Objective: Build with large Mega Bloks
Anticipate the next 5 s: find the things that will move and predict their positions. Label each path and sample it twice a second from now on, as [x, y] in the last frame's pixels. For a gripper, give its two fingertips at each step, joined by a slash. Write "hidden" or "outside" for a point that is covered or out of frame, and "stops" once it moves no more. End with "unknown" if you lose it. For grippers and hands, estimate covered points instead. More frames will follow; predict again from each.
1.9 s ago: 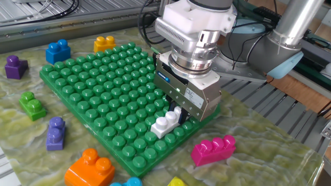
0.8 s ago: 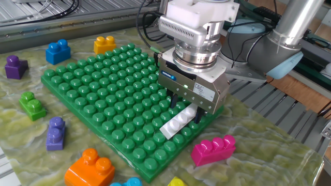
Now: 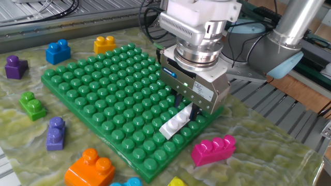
white four-stud block: [178, 121] [177, 121] [176, 121] [175, 120] [173, 118] [172, 115] [171, 113] [170, 111] [170, 111] [169, 112] [164, 108]
green studded baseplate: [135, 103] [135, 103] [133, 103] [133, 102] [131, 101] [127, 99] [124, 99] [123, 98] [123, 98] [123, 98] [117, 96]
golden yellow two-stud block: [105, 46] [105, 46] [105, 46] [105, 46] [105, 46] [102, 45] [100, 44] [98, 43] [98, 43] [98, 43] [93, 41]
gripper: [191, 117]/[177, 107] [188, 115]/[186, 113] [186, 115]/[183, 113] [185, 113]/[183, 112] [183, 111]/[181, 110] [182, 110]/[180, 108] [179, 105]/[177, 103] [180, 104]/[178, 103] [179, 106]/[177, 105] [174, 104]/[172, 103] [172, 103]/[170, 102]

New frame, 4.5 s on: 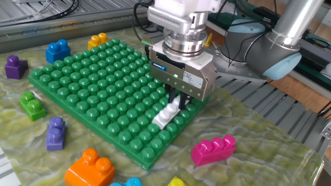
white four-stud block: [169, 112] [164, 108] [159, 105] [155, 102] [155, 104] [155, 105] [157, 106] stops
green studded baseplate: [123, 98] [117, 96] [111, 94] [106, 92] [108, 92] [110, 91] stops
golden yellow two-stud block: [98, 43] [93, 41] [88, 39] [83, 37] stops
gripper: [174, 104]/[172, 103] [172, 103]/[170, 102] [167, 99]/[164, 98] [160, 96]/[152, 92] [161, 99]/[154, 95] [165, 102]/[157, 98] [173, 105]/[157, 97] [176, 104]/[160, 97] [179, 101]/[162, 93] [183, 102]/[166, 95] [182, 101]/[165, 93]

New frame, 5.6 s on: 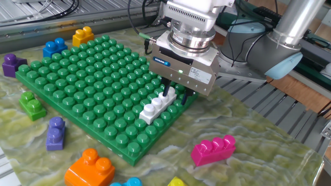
white four-stud block: [158, 106] [158, 106] [158, 106] [158, 106] [158, 106] [158, 107] [158, 107] [159, 108] [161, 107] [164, 102] [167, 98]
lime green two-stud block: [32, 106] [32, 106] [32, 106] [32, 106] [32, 106] [32, 106] [32, 106] [32, 106] [32, 107] [29, 109] [26, 111]
gripper: [179, 102]/[168, 97] [180, 96]/[172, 92] [170, 94]/[168, 93] [163, 96]/[161, 94] [161, 97]/[159, 95] [162, 97]/[159, 96] [162, 99]/[160, 98] [161, 102]/[159, 101] [163, 102]/[160, 101] [181, 96]/[168, 90] [184, 90]/[182, 88]

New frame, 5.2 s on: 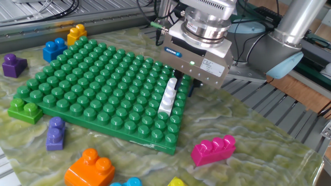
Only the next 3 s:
gripper: [183, 92]/[180, 91] [182, 94]/[180, 93] [176, 93]/[168, 89] [179, 93]/[163, 86] [185, 97]/[170, 91] [172, 92]/[170, 91] [170, 95]/[167, 93]

